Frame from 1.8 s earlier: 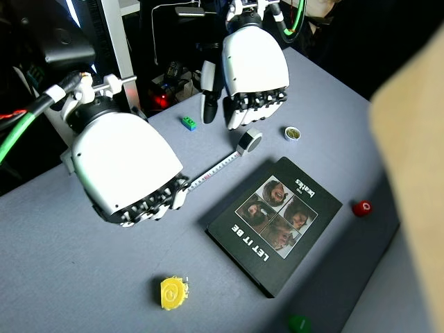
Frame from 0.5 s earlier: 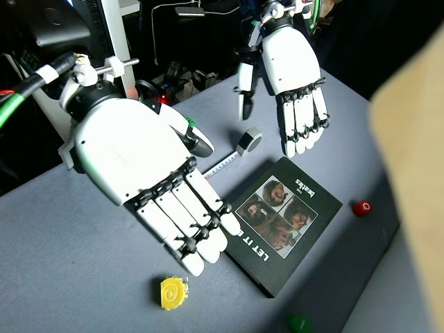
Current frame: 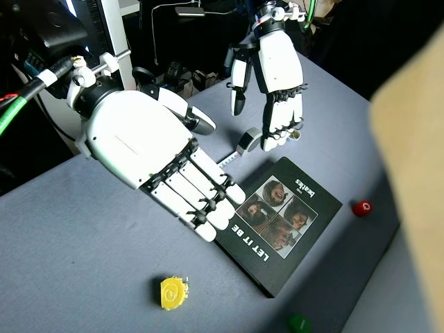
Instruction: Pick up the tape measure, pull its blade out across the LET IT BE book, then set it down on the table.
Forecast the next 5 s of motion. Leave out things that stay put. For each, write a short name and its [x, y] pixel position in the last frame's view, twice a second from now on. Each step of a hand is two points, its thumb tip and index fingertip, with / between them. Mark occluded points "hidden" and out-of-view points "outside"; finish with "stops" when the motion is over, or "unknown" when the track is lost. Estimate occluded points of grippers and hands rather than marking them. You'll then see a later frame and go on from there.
left robot hand: [214, 130]/[243, 200] [215, 124]/[252, 194] [216, 118]/[260, 188] [217, 117]/[262, 187] [218, 117]/[263, 186] [218, 115]/[264, 183] [219, 113]/[265, 181] stops
right robot hand: [235, 115]/[266, 150] [236, 120]/[263, 152] [236, 125]/[259, 154] [243, 128]/[265, 156] [243, 131]/[263, 158] [238, 133]/[259, 159] [236, 133]/[257, 159] stops

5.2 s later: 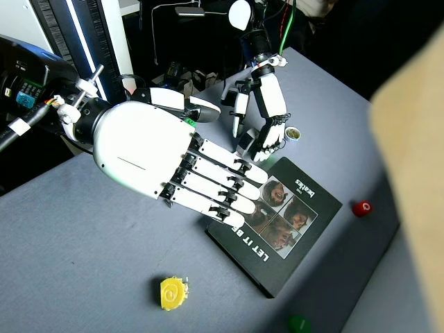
grey and black tape measure: [248, 142] [246, 140] [252, 139] [263, 137] [275, 136] [285, 138] [296, 140] [305, 142] [309, 143] [313, 143] [319, 144]
left robot hand: [220, 112]/[267, 179] [220, 111]/[269, 178] [221, 112]/[271, 168] [221, 115]/[273, 153] [221, 117]/[276, 138] [224, 142]/[269, 159] [229, 173]/[260, 190] [235, 199]/[255, 216] [250, 207]/[266, 218] [257, 212]/[273, 221] [258, 219]/[273, 228]
right robot hand: [235, 137]/[255, 160] [234, 137]/[249, 155] [239, 136]/[253, 154] [250, 134]/[263, 155] [261, 132]/[273, 157] [271, 135]/[283, 159] [281, 140]/[294, 161] [289, 143]/[304, 163] [293, 144]/[310, 164] [295, 144]/[313, 165] [302, 145]/[320, 165]

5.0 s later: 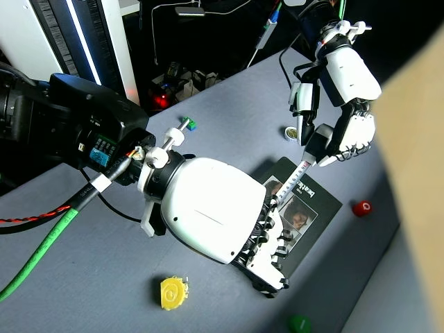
grey and black tape measure: [319, 144] [330, 144] [332, 144] [334, 144] [334, 144] [334, 144] [334, 144] [334, 144] [334, 144] [330, 145] [329, 145]
left robot hand: [258, 219]/[273, 228] [255, 225]/[267, 237] [261, 226]/[273, 238] [275, 228]/[287, 239] [279, 227]/[289, 237] [281, 229]/[291, 239] [281, 230]/[291, 239] [281, 230]/[291, 239] [281, 234]/[293, 244] [271, 236]/[286, 246] [251, 250]/[268, 261]
right robot hand: [302, 145]/[320, 165] [313, 145]/[331, 165] [315, 146]/[334, 166] [316, 146]/[336, 165] [316, 146]/[336, 165] [316, 146]/[336, 165] [317, 146]/[336, 165] [317, 146]/[336, 165] [317, 146]/[336, 165] [313, 146]/[332, 166] [311, 147]/[330, 167]

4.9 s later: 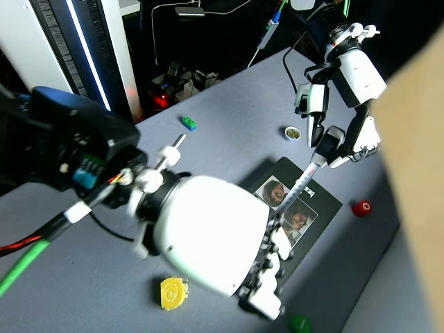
left robot hand: [256, 246]/[273, 256] [232, 270]/[252, 280] [217, 285]/[236, 296] [209, 293]/[228, 304] [203, 299]/[223, 311] [196, 308]/[217, 320] [193, 314]/[214, 326] [194, 316]/[215, 327] [195, 318]/[216, 329] [218, 228]/[271, 278] [222, 150]/[288, 224]
right robot hand: [312, 146]/[330, 166] [311, 147]/[330, 167] [311, 147]/[330, 167] [311, 147]/[330, 167] [311, 147]/[330, 167] [311, 147]/[330, 167] [311, 147]/[329, 167] [310, 147]/[328, 167] [310, 147]/[328, 167] [314, 147]/[330, 166] [321, 147]/[336, 166]

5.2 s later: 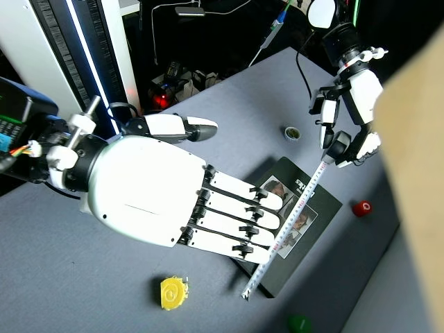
grey and black tape measure: [338, 146] [333, 148] [326, 149] [328, 153] [343, 152] [348, 152] [344, 154] [329, 150] [308, 137] [304, 136] [300, 134]
left robot hand: [217, 128]/[282, 205] [214, 114]/[287, 193] [204, 106]/[276, 175] [205, 110]/[274, 179] [204, 111]/[273, 180] [204, 112]/[273, 180] [204, 112]/[273, 180] [203, 114]/[272, 181] [202, 115]/[270, 182] stops
right robot hand: [324, 148]/[339, 166] [321, 148]/[333, 166] [314, 148]/[324, 166] [315, 152]/[325, 171] [330, 152]/[340, 171] [335, 152]/[346, 170] [331, 153]/[342, 172] [316, 148]/[326, 168] [296, 135]/[303, 155] [291, 134]/[299, 154] [287, 132]/[296, 153]

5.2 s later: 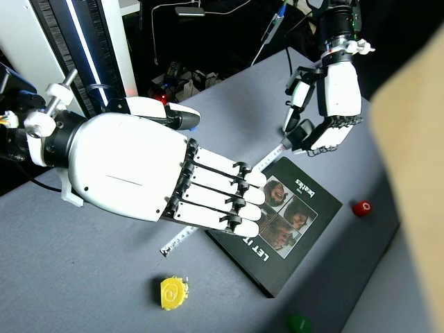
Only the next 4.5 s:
grey and black tape measure: [299, 134] [293, 134] [288, 135] [287, 135] [280, 145] [278, 148] stops
left robot hand: [200, 118]/[266, 181] [199, 118]/[265, 181] [199, 118]/[264, 180] [196, 119]/[262, 180] [196, 119]/[262, 180] [196, 119]/[261, 180] [195, 123]/[253, 182] [192, 134]/[235, 186] [186, 145]/[215, 181] [180, 155]/[196, 176]
right robot hand: [286, 132]/[294, 153] [280, 132]/[288, 153] [275, 132]/[283, 153] [274, 133]/[282, 153] [275, 134]/[288, 159] [280, 135]/[306, 164] [280, 136]/[312, 169] [271, 135]/[299, 170] [263, 135]/[287, 159] [255, 136]/[274, 147]

